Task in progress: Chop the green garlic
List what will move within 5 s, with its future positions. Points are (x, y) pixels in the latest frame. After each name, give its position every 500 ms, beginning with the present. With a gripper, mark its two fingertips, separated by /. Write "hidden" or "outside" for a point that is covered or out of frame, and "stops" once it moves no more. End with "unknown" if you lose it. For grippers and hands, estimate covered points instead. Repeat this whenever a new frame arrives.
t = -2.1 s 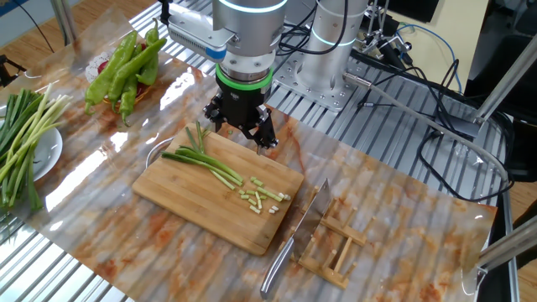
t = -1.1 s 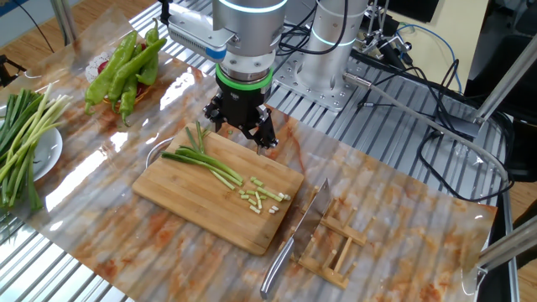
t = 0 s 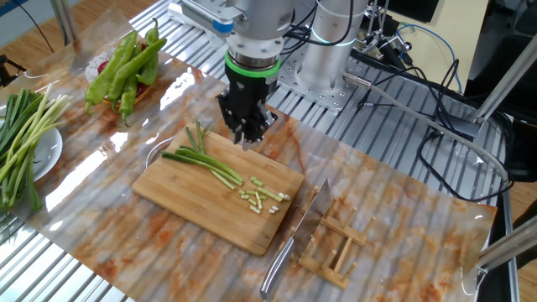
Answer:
gripper: (249, 150)/(234, 140) (247, 147)/(247, 147) (254, 153)/(254, 153) (262, 162)/(262, 162) (269, 172)/(269, 172) (273, 180)/(273, 180) (275, 184)/(275, 184) stops

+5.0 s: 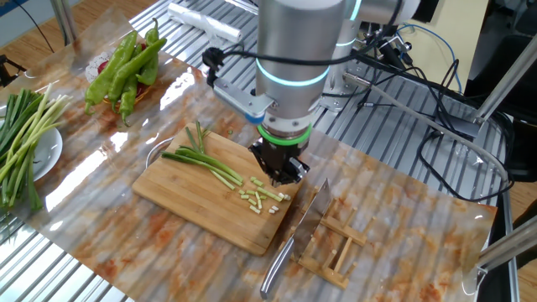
gripper: (278, 185)/(278, 185) (289, 192)/(289, 192) (295, 194)/(291, 190) (306, 204)/(293, 192) (313, 209)/(299, 198) (315, 215)/(302, 203) (317, 222)/(304, 210) (315, 224)/(306, 215) (314, 226)/(308, 220) stops

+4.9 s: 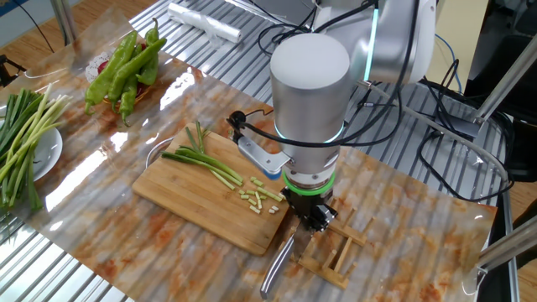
steel cleaver: (300, 232) (300, 232) (300, 232) (300, 232) (299, 232) (296, 231) (300, 231) (303, 232) (303, 229) (301, 223) (292, 215)
gripper: (313, 229)/(307, 224) (314, 228)/(307, 223) (318, 227)/(311, 221) (317, 228)/(311, 222) (318, 227)/(313, 223) (320, 225)/(319, 224) (325, 224)/(324, 224) (326, 227)/(326, 226) (326, 223)/(326, 222) (325, 215)/(325, 214) (318, 203)/(317, 203)

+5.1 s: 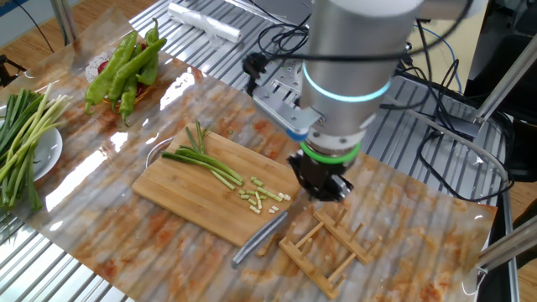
steel cleaver: (289, 213) (263, 209) (238, 205) (224, 201) (219, 199) (217, 199) (216, 198) (214, 191) (211, 178) (214, 177) (217, 178)
gripper: (311, 197)/(310, 196) (283, 191)/(282, 191) (256, 190)/(256, 190) (241, 186)/(240, 186) (240, 187)/(240, 187) (240, 186)/(240, 186) (240, 186)/(240, 186) (236, 176)/(236, 175) (232, 167)/(231, 166) (235, 168)/(234, 168) (236, 169)/(236, 169)

